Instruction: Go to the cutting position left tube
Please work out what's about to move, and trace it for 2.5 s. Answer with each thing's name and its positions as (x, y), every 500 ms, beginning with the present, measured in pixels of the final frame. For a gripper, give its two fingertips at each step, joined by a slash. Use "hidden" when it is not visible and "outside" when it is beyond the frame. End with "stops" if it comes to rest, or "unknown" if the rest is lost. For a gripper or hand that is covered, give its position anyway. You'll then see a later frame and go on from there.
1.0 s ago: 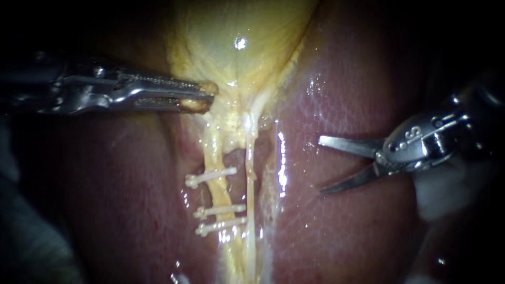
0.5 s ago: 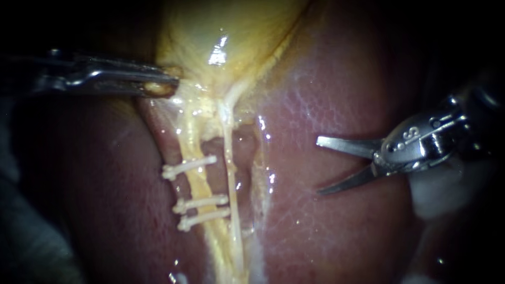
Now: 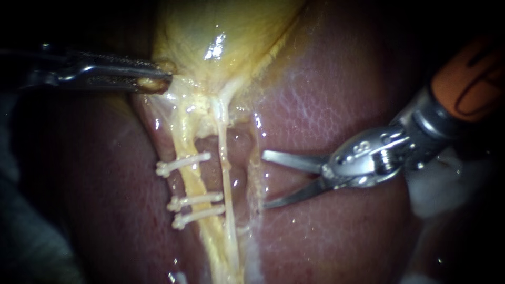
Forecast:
right gripper: (264, 155)/(263, 207) (225, 163)/(223, 207) (203, 168)/(200, 209) (185, 170)/(184, 211) (163, 171)/(165, 211) (141, 172)/(146, 211)

